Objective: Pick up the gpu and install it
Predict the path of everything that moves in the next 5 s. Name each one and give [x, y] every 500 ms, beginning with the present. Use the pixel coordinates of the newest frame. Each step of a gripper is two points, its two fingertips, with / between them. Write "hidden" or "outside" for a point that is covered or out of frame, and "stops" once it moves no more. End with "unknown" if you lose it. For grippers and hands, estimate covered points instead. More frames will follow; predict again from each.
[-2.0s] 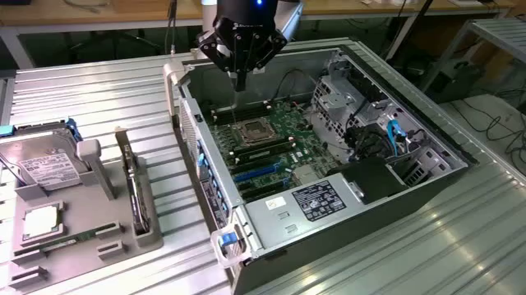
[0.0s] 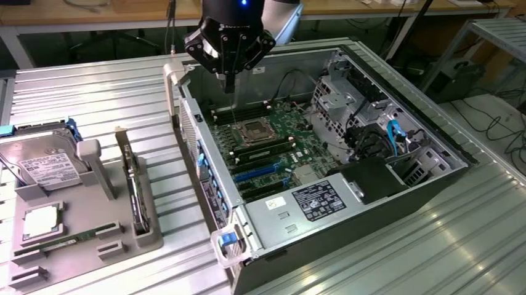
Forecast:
gripper: [229, 89]/[228, 89] [225, 90]/[225, 90] [223, 91]/[222, 91] [221, 91]/[220, 91] [218, 91]/[218, 91] [215, 92]/[215, 92] [213, 93]/[212, 93] [211, 93]/[210, 93] [208, 94]/[208, 94] stops

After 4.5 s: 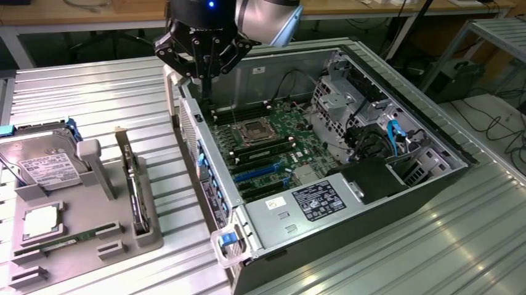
gripper: [206, 94]/[206, 94] [204, 94]/[204, 95] [202, 95]/[202, 95] [200, 96]/[200, 96] [197, 96]/[197, 96] [192, 97]/[192, 98] [189, 98]/[188, 99] [185, 99]/[184, 100] [181, 101]/[181, 101] [176, 102]/[175, 102] [171, 103]/[171, 103]

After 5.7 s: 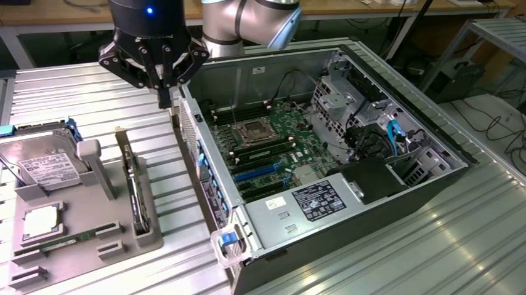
gripper: [166, 104]/[166, 105] [163, 106]/[162, 106] [159, 107]/[159, 107] [156, 108]/[155, 108] [152, 109]/[152, 109] [149, 110]/[148, 110] [145, 111]/[145, 111] [141, 112]/[141, 112] [138, 113]/[137, 113] [134, 114]/[133, 114] [129, 116]/[129, 116]

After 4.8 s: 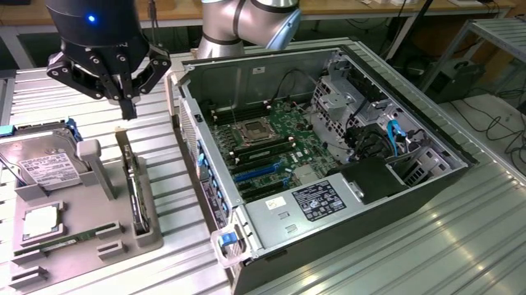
gripper: [131, 115]/[131, 115] [127, 117]/[127, 117] [123, 118]/[123, 118] [120, 119]/[119, 119] [116, 121]/[116, 121] [113, 122]/[112, 122] [109, 124]/[108, 124] [105, 125]/[105, 125] [101, 127]/[101, 127] stops

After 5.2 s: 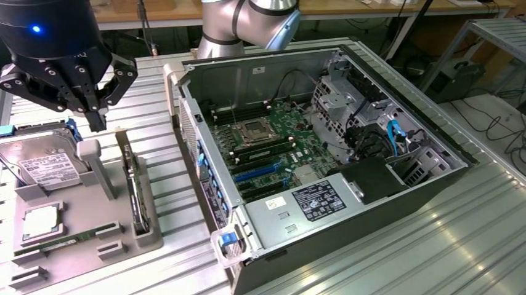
gripper: [101, 127]/[100, 127] [105, 127]/[96, 128] [116, 124]/[84, 129] [119, 124]/[81, 130] [121, 132]/[83, 139] [127, 137]/[90, 143] [128, 139]/[92, 146] [129, 143]/[93, 149] [131, 147]/[95, 154] [132, 151]/[97, 158] [133, 155]/[99, 162]

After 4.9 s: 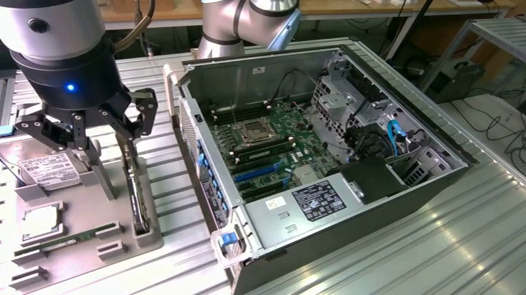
gripper: [133, 154]/[98, 161] [134, 158]/[100, 165] [135, 161]/[101, 168] [136, 163]/[103, 171] [137, 165]/[104, 174] [138, 167]/[105, 176] [141, 168]/[103, 178] [141, 170]/[105, 180] [142, 171]/[105, 182] [143, 173]/[106, 184] [143, 176]/[108, 186]

